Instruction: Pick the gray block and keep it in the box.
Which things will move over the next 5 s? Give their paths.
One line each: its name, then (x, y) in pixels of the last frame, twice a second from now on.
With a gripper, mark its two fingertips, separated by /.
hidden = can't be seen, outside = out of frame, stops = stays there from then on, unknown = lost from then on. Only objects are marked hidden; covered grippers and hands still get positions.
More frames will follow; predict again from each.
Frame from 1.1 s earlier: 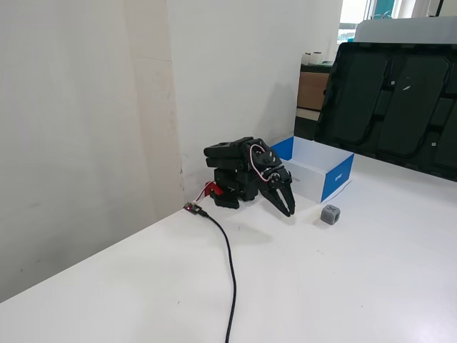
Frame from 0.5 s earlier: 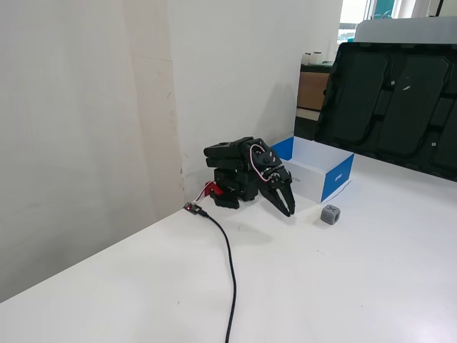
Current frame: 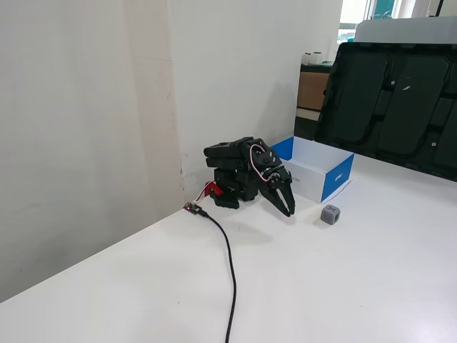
gripper: (291, 218)/(291, 218) (291, 218)/(291, 218) (292, 217)/(292, 217) (289, 215)/(289, 215) (302, 197)/(302, 197) (306, 192)/(306, 192) (311, 188)/(311, 188) (315, 194)/(328, 197) (316, 203)/(338, 209) (322, 210)/(343, 217) (325, 214)/(340, 220)

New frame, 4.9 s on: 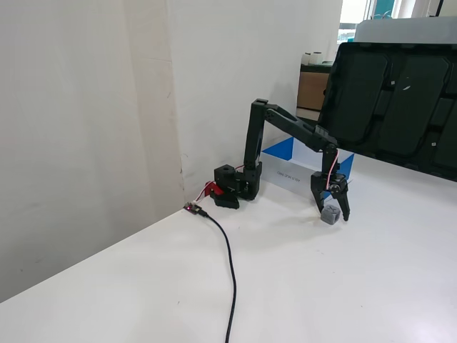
gray block: (330, 214) (329, 214) (346, 185) (341, 144) (316, 145) hidden (328, 177) stops
gripper: (324, 214)/(343, 221) (325, 214)/(334, 217) (341, 188)/(351, 189) (334, 150)/(343, 147) (308, 151)/(315, 148) (311, 154)/(319, 151) (318, 157)/(318, 157) (314, 190)/(314, 190) (299, 209)/(299, 209) (293, 216)/(293, 216) (291, 218)/(291, 218)

